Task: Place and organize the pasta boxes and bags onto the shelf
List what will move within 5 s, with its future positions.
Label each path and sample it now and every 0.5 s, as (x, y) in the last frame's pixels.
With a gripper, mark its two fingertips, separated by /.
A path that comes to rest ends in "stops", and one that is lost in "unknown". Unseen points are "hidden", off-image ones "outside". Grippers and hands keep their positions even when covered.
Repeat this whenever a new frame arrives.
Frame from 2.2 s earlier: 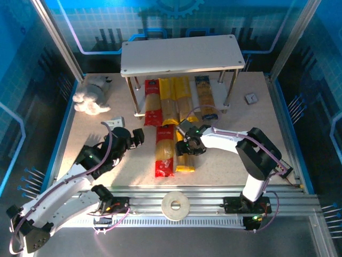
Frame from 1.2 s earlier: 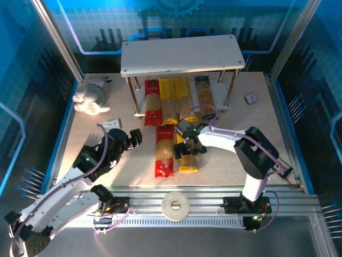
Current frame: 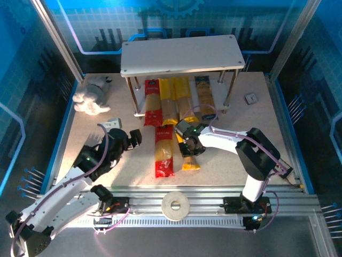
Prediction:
yellow spaghetti bag: (186, 146) (197, 138) (208, 130) (210, 83) (208, 52) (206, 44) (203, 45) (198, 50) stops
robot's left gripper: (116, 136)/(136, 132) (119, 136)/(138, 133) (123, 128)/(142, 125) (125, 123)/(144, 120) (122, 123)/(142, 121) (120, 123)/(140, 121) (119, 123)/(139, 120) (118, 123)/(138, 120) (118, 123)/(138, 120) (118, 126)/(138, 123) (119, 126)/(139, 123)
robot's right gripper: (186, 154)/(190, 153) (195, 160)/(198, 160) (211, 151)/(214, 150) (210, 99)/(214, 98) (205, 59)/(209, 58) (205, 57)/(209, 56) (203, 56)/(209, 54) (196, 54)/(207, 52) (191, 59)/(212, 56) (198, 59)/(219, 58) (197, 65)/(218, 64)

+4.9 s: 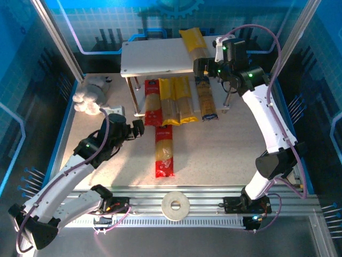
robot's left gripper: (119, 126)/(139, 123) (119, 126)/(139, 123) (119, 126)/(139, 123) (133, 136)/(152, 134) (137, 139)/(156, 137) (136, 139)/(155, 137) (135, 137)/(154, 135) (135, 137)/(154, 135) (134, 137)/(153, 135) (134, 138)/(153, 136) (149, 152)/(168, 151)
robot's right gripper: (197, 65)/(218, 64) (194, 70)/(214, 69) (194, 72)/(214, 70) (223, 73)/(245, 75) (211, 65)/(231, 67) (205, 60)/(223, 61) (197, 64)/(215, 64) (196, 67)/(214, 67) (194, 69)/(211, 69) (220, 64)/(238, 68) (227, 65)/(245, 69)

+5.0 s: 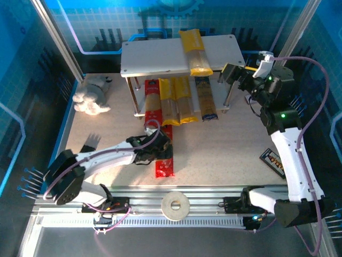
red spaghetti bag: (164, 151) (164, 151) (164, 151) (163, 154) (161, 158) (157, 137) (151, 85) (160, 62) (168, 46) (170, 44) (171, 49)
robot's left gripper: (149, 152)/(168, 151) (153, 150)/(171, 150) (155, 151)/(170, 151) (165, 149)/(167, 149) (162, 158)/(164, 159) (156, 143)/(159, 143) (153, 83)/(155, 83) (163, 67)/(166, 67) (163, 49)/(166, 49) (167, 49)/(170, 48) (163, 46)/(170, 45)
robot's right gripper: (227, 65)/(245, 69) (234, 65)/(251, 68) (236, 65)/(252, 69) (236, 65)/(252, 69) (237, 66)/(253, 70) (236, 66)/(252, 70) (229, 67)/(243, 72) (226, 68)/(240, 72) (223, 69)/(237, 73) stops

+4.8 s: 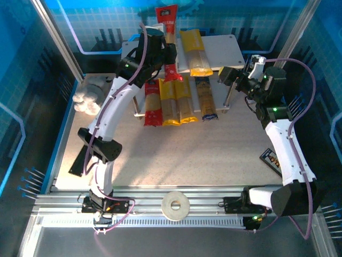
red spaghetti bag: (170, 43) (171, 56) stops
robot's left gripper: (165, 49)/(171, 48) (163, 43)/(171, 42) (152, 59)/(155, 58) (152, 76)/(153, 76) (156, 79)/(157, 79) (160, 78)/(161, 78) (144, 75)/(152, 76) (112, 110)/(124, 109) (100, 126)/(122, 122) (101, 127)/(120, 123) (110, 121)/(129, 120)
robot's right gripper: (222, 69)/(235, 73) (222, 69)/(235, 73) (222, 69)/(235, 73) (221, 71)/(235, 74) (222, 71)/(235, 74) (222, 72)/(235, 75) (224, 74)/(239, 77) (237, 94)/(256, 100) (237, 121)/(256, 127) (235, 119)/(254, 125) (230, 121)/(250, 125)

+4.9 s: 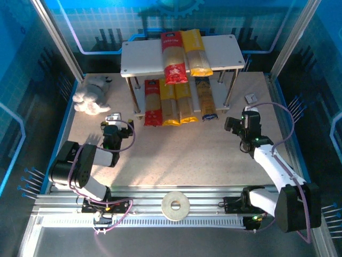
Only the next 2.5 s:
robot's right gripper: (231, 121)/(250, 125) (229, 122)/(248, 123) (224, 120)/(243, 119) stops

